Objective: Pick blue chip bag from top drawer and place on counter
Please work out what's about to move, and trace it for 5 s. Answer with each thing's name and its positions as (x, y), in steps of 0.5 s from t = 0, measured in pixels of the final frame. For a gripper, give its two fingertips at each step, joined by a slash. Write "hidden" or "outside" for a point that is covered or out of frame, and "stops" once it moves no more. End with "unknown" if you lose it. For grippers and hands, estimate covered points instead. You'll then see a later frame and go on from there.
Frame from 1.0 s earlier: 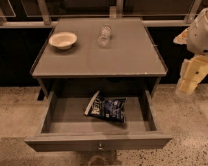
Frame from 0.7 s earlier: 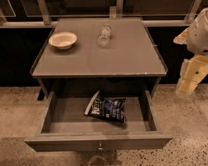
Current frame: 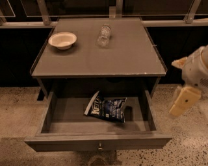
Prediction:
blue chip bag: (106, 108) (106, 108) (106, 108) (106, 108) (106, 108) (106, 108) (106, 108) (104, 109) (102, 109) (104, 108) (110, 106)
robot gripper: (171, 116)/(172, 64) (154, 123)/(161, 77) (151, 121)/(161, 78) (141, 127)/(150, 90) (131, 125)/(139, 92) (121, 121)/(128, 91) (113, 118)/(120, 90) (111, 119)/(118, 95) (109, 115)/(114, 101) (112, 113)/(117, 102) (117, 111)/(122, 101)

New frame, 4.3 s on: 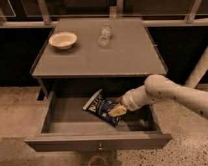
blue chip bag: (102, 108) (108, 106) (114, 104) (118, 102) (120, 99) (125, 83) (129, 58) (128, 57) (127, 51) (124, 46) (123, 42)
robot gripper: (110, 114)/(115, 102) (115, 112)/(120, 101) (121, 109)/(126, 100) (126, 106)/(130, 98) (129, 103)/(133, 94) (135, 89)/(139, 77) (140, 65)/(145, 50) (139, 63)/(144, 49) (138, 58)/(143, 45) (135, 51)/(139, 40) (132, 47)/(136, 37)

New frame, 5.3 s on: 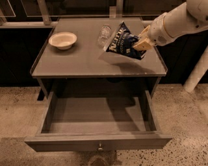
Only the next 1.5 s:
blue chip bag: (124, 43) (123, 44) (127, 51) (130, 58)
robot gripper: (133, 47)/(137, 37) (133, 48)/(137, 37) (132, 55)/(139, 32) (131, 61)/(141, 26)

